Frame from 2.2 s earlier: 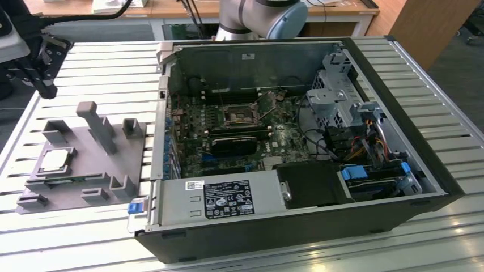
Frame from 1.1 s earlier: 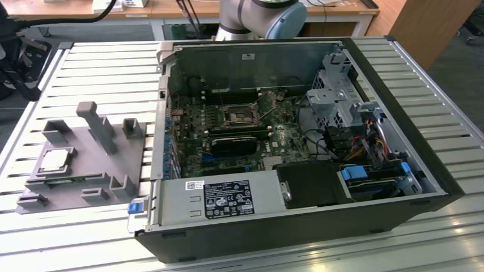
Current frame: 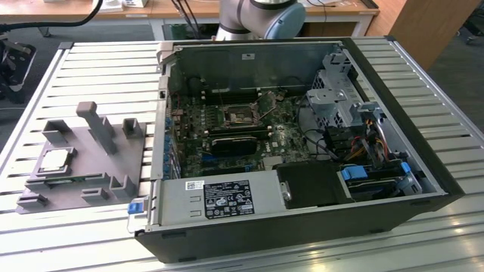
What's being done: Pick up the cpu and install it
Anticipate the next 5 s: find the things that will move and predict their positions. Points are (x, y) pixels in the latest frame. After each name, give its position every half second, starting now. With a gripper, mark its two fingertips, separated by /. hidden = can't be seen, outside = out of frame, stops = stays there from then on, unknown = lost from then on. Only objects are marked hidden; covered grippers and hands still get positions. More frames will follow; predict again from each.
gripper: (33, 114)/(32, 114) (28, 116)/(28, 116) (27, 116)/(26, 117) (26, 117)/(26, 117) (27, 118)/(26, 118) (27, 120)/(27, 120) (29, 122)/(28, 122) (31, 126)/(30, 126) (33, 129)/(33, 129) (41, 131)/(30, 132) (48, 133)/(26, 135)

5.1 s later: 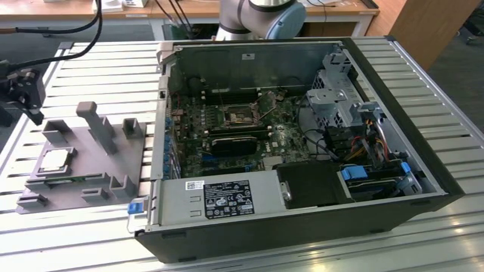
gripper: (50, 133)/(25, 136) (55, 135)/(22, 138) (54, 139)/(21, 142) (57, 141)/(21, 144) (59, 144)/(23, 148) (61, 148)/(26, 152) (64, 150)/(29, 154) (66, 152)/(31, 156) (67, 154)/(33, 158) (69, 156)/(36, 160) (71, 157)/(38, 161)

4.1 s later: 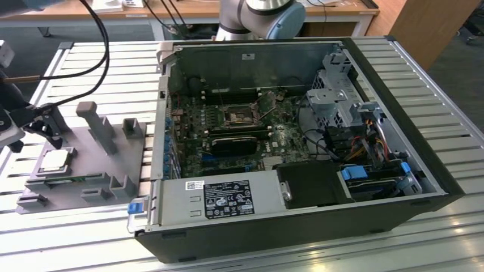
gripper: (67, 154)/(33, 158) (70, 156)/(36, 160) (71, 157)/(38, 161) (72, 160)/(39, 163) (73, 161)/(41, 165) (75, 162)/(43, 166) (76, 163)/(45, 167) (77, 163)/(46, 167) (78, 165)/(47, 168) (77, 166)/(51, 170) (76, 167)/(53, 170)

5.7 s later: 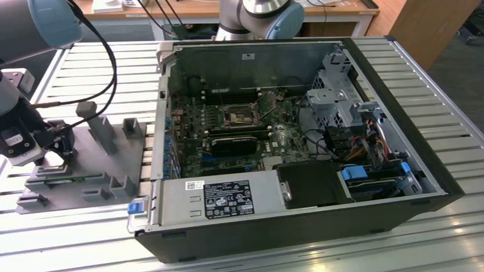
silver square CPU: (55, 159) (55, 159) (55, 159) (55, 159) (55, 159) (54, 158) (54, 158) (52, 156) (50, 154) (48, 153) (46, 151)
gripper: (76, 166)/(52, 169) (76, 167)/(52, 170) (77, 166)/(51, 169) (78, 166)/(51, 169) (77, 166)/(52, 169) (76, 167)/(53, 169) (75, 166)/(53, 169) (74, 164)/(51, 167) (72, 162)/(49, 165) (70, 161)/(47, 164) (69, 159)/(46, 162)

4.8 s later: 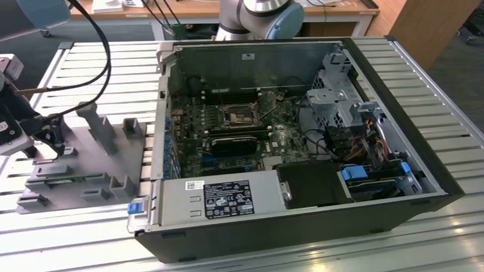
silver square CPU: (46, 152) (45, 150) (42, 148) (40, 146) (38, 145) (36, 143) (34, 141) (32, 139) (30, 138) (28, 135) (26, 133)
gripper: (69, 160)/(46, 163) (68, 158)/(45, 161) (66, 157)/(43, 159) (65, 155)/(41, 158) (63, 153)/(39, 156) (61, 152)/(37, 155) (60, 150)/(35, 153) (58, 148)/(34, 151) (56, 146)/(31, 149) (54, 144)/(29, 147) (53, 143)/(27, 145)

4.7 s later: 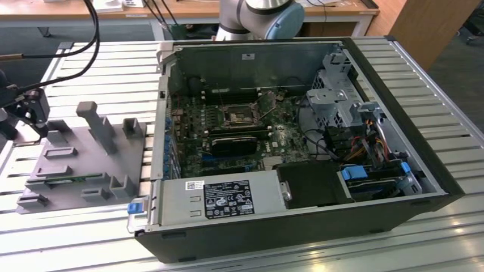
silver square CPU: (27, 134) (25, 133) (23, 131) (21, 129) (19, 127) (17, 125) (15, 123) (13, 121) (12, 119) (10, 118) (9, 116)
gripper: (54, 144)/(28, 147) (52, 142)/(26, 145) (50, 140)/(24, 143) (49, 138)/(22, 141) (47, 137)/(20, 140) (45, 135)/(19, 138) (44, 134)/(17, 136) (42, 132)/(15, 135) (41, 131)/(14, 134) stops

